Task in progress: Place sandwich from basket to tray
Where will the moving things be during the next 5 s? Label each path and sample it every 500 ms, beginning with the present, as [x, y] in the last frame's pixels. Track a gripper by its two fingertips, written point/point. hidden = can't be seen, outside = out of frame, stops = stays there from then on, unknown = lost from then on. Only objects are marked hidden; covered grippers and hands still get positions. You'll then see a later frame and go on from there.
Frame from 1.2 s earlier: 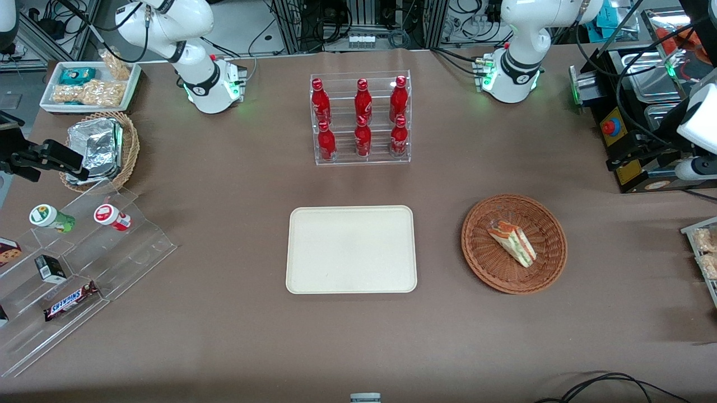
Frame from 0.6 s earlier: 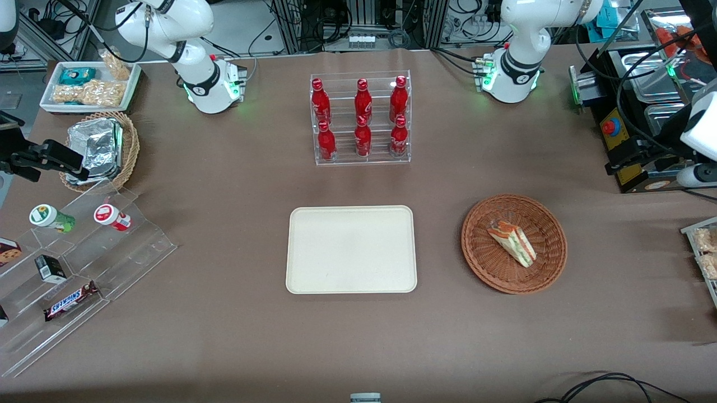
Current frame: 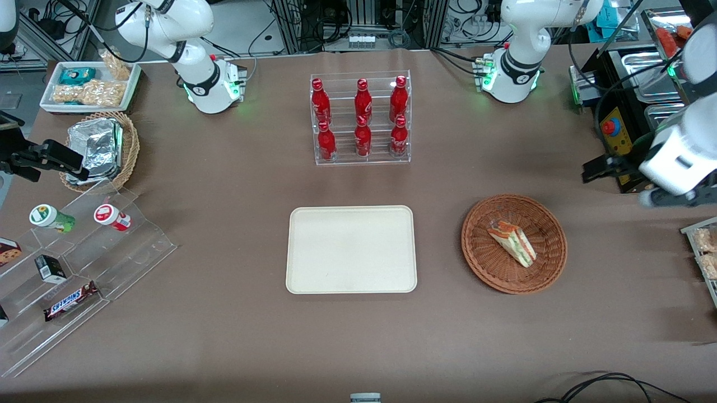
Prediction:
wrapped triangular sandwich: [513, 243] [513, 243] [513, 243] [513, 243] [513, 240] [494, 242] [448, 252] [394, 252] [351, 252] stops
gripper: [586, 179]/[628, 176] [540, 213]/[576, 202] [517, 239]/[542, 218] [505, 246]/[522, 223] [509, 238]/[517, 228] [504, 235]/[509, 229] [442, 246]/[446, 245] [379, 243]/[384, 242] [350, 236]/[355, 236] [349, 238]/[353, 238] [338, 241]/[358, 238]

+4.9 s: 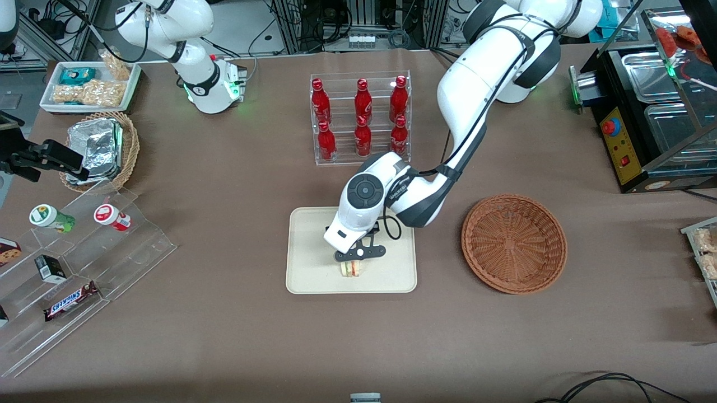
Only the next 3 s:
gripper: [342, 240]/[357, 238] [360, 234]/[395, 226] [435, 229]/[469, 214] [501, 215]/[537, 204] [539, 195]/[579, 190] [583, 180]/[627, 179] [595, 181]/[643, 185]

